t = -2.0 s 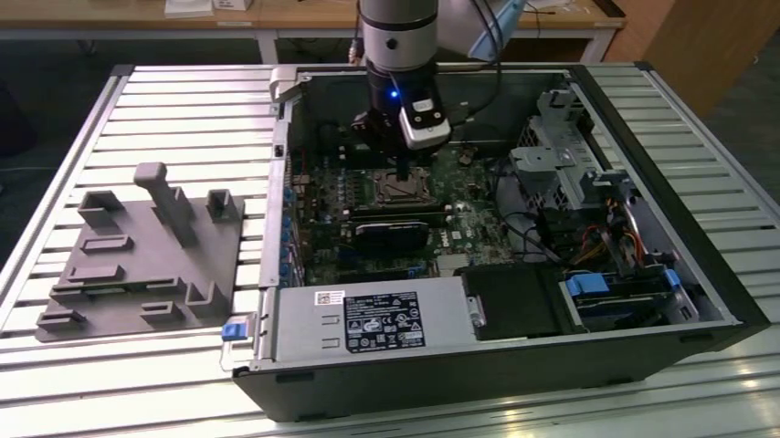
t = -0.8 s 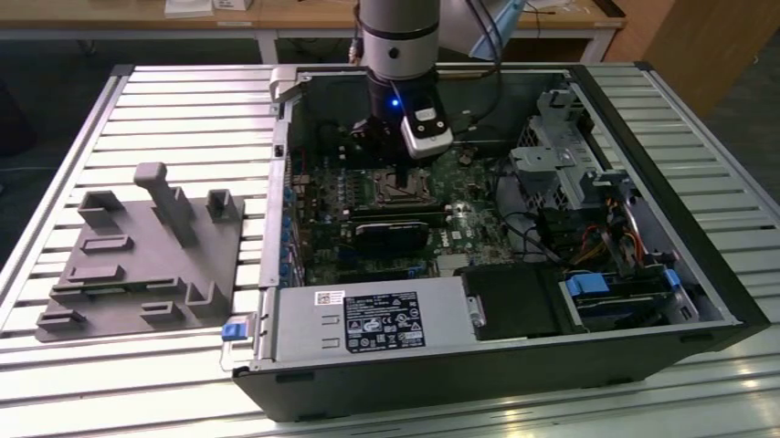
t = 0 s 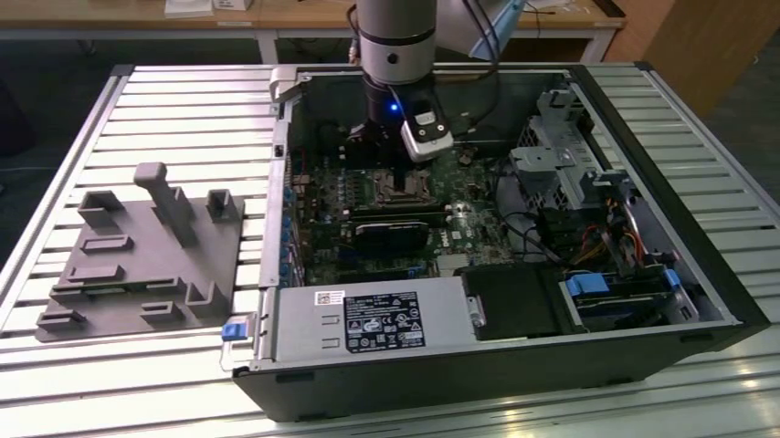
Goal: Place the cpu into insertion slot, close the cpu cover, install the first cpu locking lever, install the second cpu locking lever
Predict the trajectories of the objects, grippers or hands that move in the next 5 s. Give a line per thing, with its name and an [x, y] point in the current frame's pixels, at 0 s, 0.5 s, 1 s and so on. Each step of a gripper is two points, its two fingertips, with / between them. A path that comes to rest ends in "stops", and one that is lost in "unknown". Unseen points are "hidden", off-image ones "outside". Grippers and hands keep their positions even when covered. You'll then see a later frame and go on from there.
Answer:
gripper: [402, 193]/[401, 193] [400, 195]/[399, 195] [399, 197]/[398, 197] [397, 198]/[397, 198] [395, 200]/[395, 200] [394, 201]/[394, 201] [393, 201]/[392, 201] stops

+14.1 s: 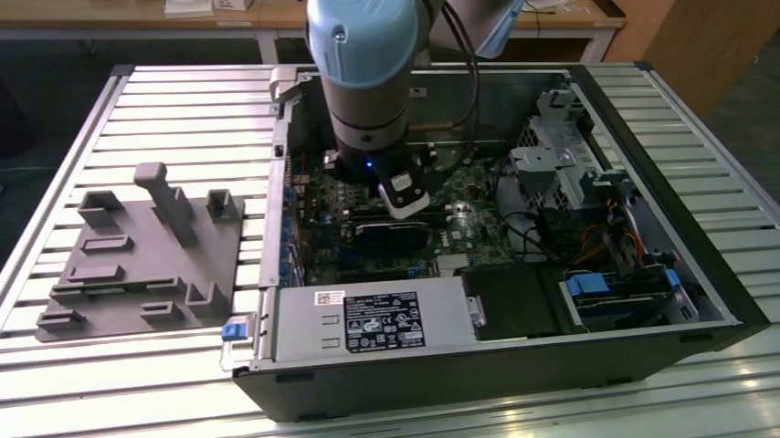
gripper: [378, 197]/[377, 197] [379, 203]/[378, 203] [383, 204]/[382, 204] [393, 203]/[393, 203] [404, 202]/[403, 202] [407, 200]/[407, 200] [407, 196]/[406, 196] [407, 194]/[406, 194] [406, 191]/[406, 191] [405, 187]/[405, 187] [405, 184]/[404, 184]

